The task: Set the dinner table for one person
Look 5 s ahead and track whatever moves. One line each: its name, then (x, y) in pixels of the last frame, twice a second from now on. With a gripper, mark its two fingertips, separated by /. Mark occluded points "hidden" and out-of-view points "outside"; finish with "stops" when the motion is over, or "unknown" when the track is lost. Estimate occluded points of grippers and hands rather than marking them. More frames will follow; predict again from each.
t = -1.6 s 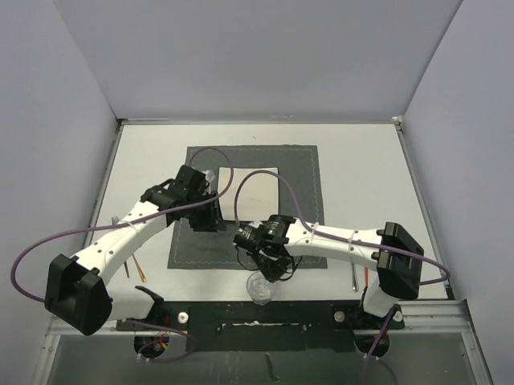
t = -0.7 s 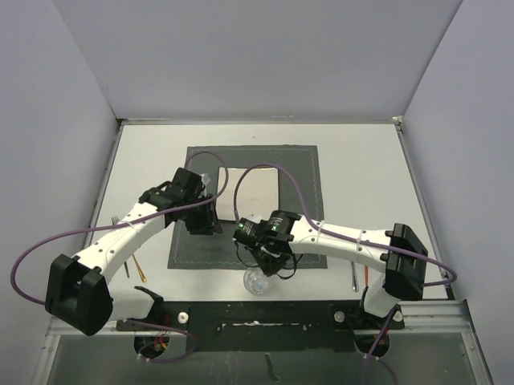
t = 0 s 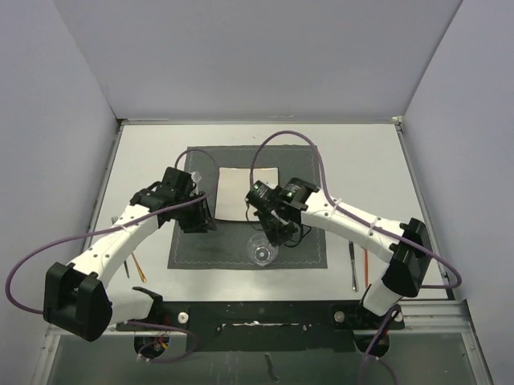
clear glass cup: (263, 249) (271, 215) (281, 185) (289, 169) (293, 166) (300, 161) (301, 158) (301, 163) stops
robot's right gripper: (276, 244)/(277, 243) (287, 203)/(289, 202) (294, 179)/(296, 179) (303, 167)/(305, 167) (304, 160)/(305, 160) (314, 158)/(316, 158) (313, 157)/(315, 158) (313, 161)/(314, 161) (312, 162)/(314, 162) (311, 162)/(314, 162) (308, 164)/(316, 165)

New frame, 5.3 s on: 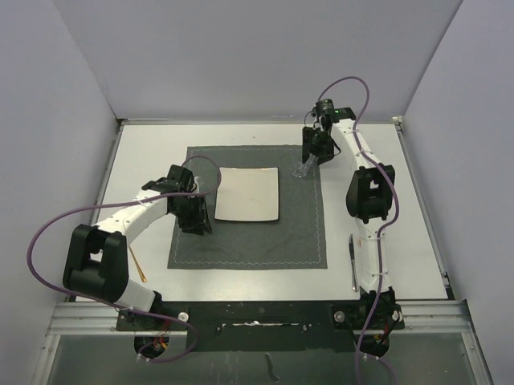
robot's left gripper: (204, 233)/(211, 231) (206, 235)/(213, 233) (207, 236)/(214, 234) (210, 235)/(217, 234) (216, 236)/(223, 235) stops
robot's right gripper: (305, 162)/(318, 163) (300, 155)/(317, 156) (303, 142)/(321, 142) (320, 142)/(343, 142) (333, 185)/(357, 184) (330, 221)/(353, 221) (339, 248)/(361, 253) (336, 259)/(356, 265) (331, 266)/(350, 271) (333, 264)/(349, 268) (334, 257)/(354, 263)

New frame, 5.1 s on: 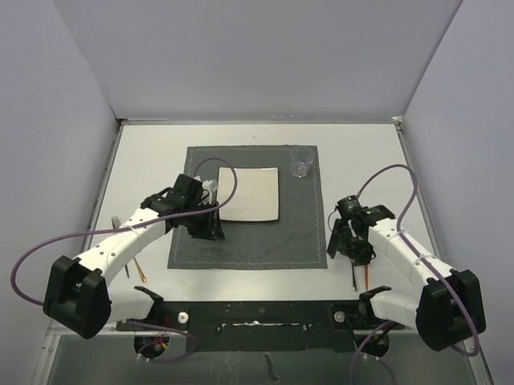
robot's right gripper: (334, 257)/(354, 264) (339, 263)/(361, 271) (341, 266)/(363, 277) (337, 266)/(359, 275) (337, 265)/(355, 272) (337, 265)/(356, 271) (342, 267)/(353, 271) (352, 257)/(366, 260) (351, 265)/(365, 267) (348, 270)/(356, 270) (344, 268)/(356, 270)

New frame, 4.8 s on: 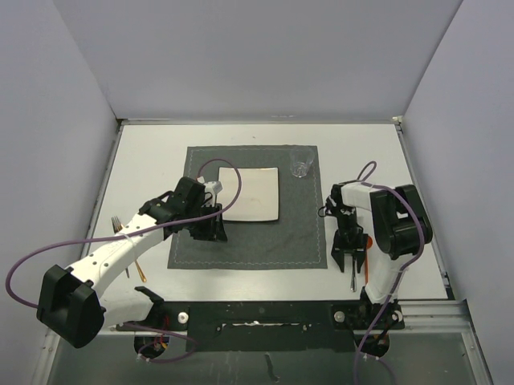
robot's right gripper: (344, 271)/(358, 272) (345, 260)/(359, 262) (353, 262)/(362, 264) (362, 271)/(374, 271) (367, 274)/(368, 274) (356, 274)/(357, 274) (352, 260)/(353, 261) (358, 259)/(359, 260) (370, 263)/(371, 264) (364, 270)/(365, 270) (354, 253)/(355, 254)

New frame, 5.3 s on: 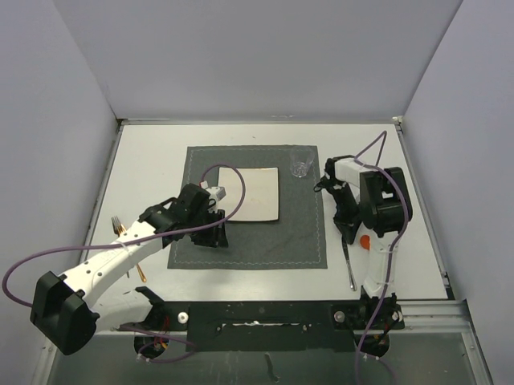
robot's right gripper: (351, 244)/(352, 244) (357, 253)/(358, 254) (351, 257)/(353, 257) (349, 268)/(353, 268) (347, 272)/(348, 272) (353, 275)/(354, 275) (349, 277)/(350, 277) (342, 273)/(343, 273) (342, 277)/(343, 278) (347, 283)/(348, 284) (341, 293)/(342, 294)

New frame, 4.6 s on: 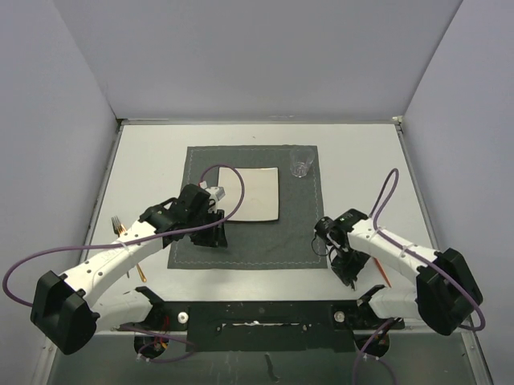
robot's left gripper: (219, 244)/(227, 245) (219, 244)/(226, 245) (219, 244)/(226, 245) (219, 244)/(226, 245) (219, 244)/(227, 245) (219, 244)/(227, 245) (185, 221)/(202, 219) (154, 194)/(184, 191) (158, 207)/(184, 209) (163, 200)/(188, 205) (163, 194)/(188, 200)
robot's right gripper: (347, 284)/(348, 285) (341, 296)/(343, 297) (342, 292)/(343, 293) (347, 287)/(347, 289) (349, 281)/(350, 282) (350, 282)/(351, 283) (344, 272)/(345, 273) (343, 270)/(344, 271) (343, 276)/(345, 276) (345, 268)/(346, 269) (344, 262)/(345, 263)

